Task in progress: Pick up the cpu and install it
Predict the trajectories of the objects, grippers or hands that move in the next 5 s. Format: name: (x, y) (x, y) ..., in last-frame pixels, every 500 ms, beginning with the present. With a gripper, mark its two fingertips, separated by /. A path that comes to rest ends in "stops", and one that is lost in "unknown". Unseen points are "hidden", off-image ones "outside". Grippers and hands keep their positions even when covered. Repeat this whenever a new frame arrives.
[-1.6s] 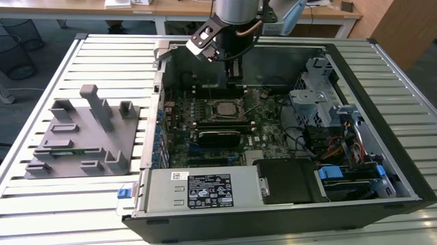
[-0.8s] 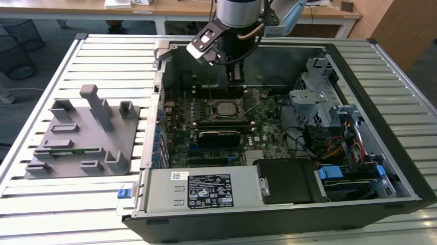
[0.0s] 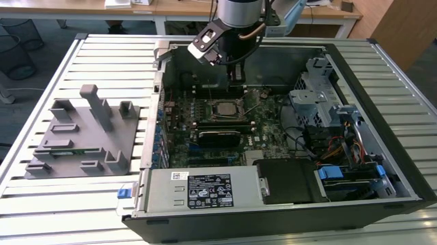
gripper: (232, 95)/(232, 94) (232, 95)/(232, 94) (233, 95)/(233, 94) (234, 95)/(234, 94) (236, 95)/(236, 94) (237, 95)/(237, 94) (240, 95)/(240, 94) (240, 95)/(240, 94) stops

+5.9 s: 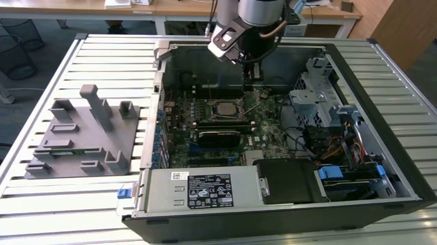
gripper: (246, 93)/(246, 93) (248, 94)/(248, 93) (249, 94)/(249, 93) (251, 94)/(250, 93) (252, 94)/(252, 93) (253, 94)/(253, 93) (254, 93)/(254, 93) (255, 93)/(255, 93) stops

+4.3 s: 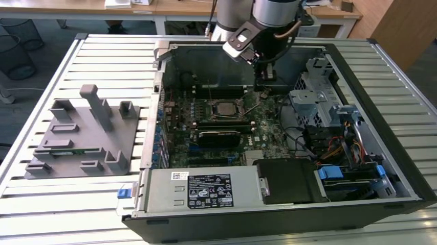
gripper: (257, 93)/(257, 93) (257, 93)/(257, 93) (258, 93)/(258, 93) (260, 93)/(260, 93) (262, 93)/(261, 93) (263, 93)/(263, 93) (264, 94)/(264, 93) (265, 95)/(265, 95) (265, 97)/(265, 97) stops

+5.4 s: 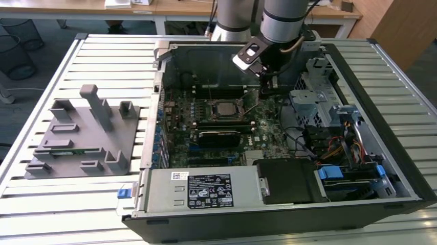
metal CPU socket load plate: (251, 101) (249, 100) (247, 100) (245, 99) (242, 99) (240, 98) (235, 100) (230, 103) (229, 105) (228, 107) (227, 109)
gripper: (262, 100)/(262, 100) (259, 100)/(259, 100) (257, 100)/(257, 100) (254, 100)/(254, 100) (251, 101)/(251, 100) (249, 101)/(249, 100) (246, 101)/(246, 101) (244, 101)/(244, 101) (241, 101)/(241, 101) (239, 101)/(239, 101) (236, 101)/(236, 101)

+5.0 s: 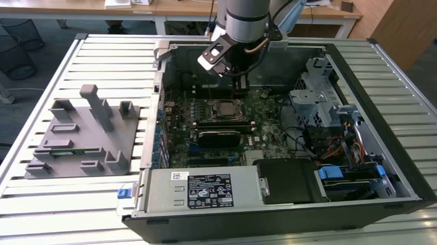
gripper: (236, 101)/(236, 101) (233, 101)/(233, 101) (233, 102)/(233, 101) (227, 102)/(227, 102) (223, 104)/(223, 104) (221, 106)/(221, 106) (220, 108)/(220, 108) (218, 109)/(218, 109) stops

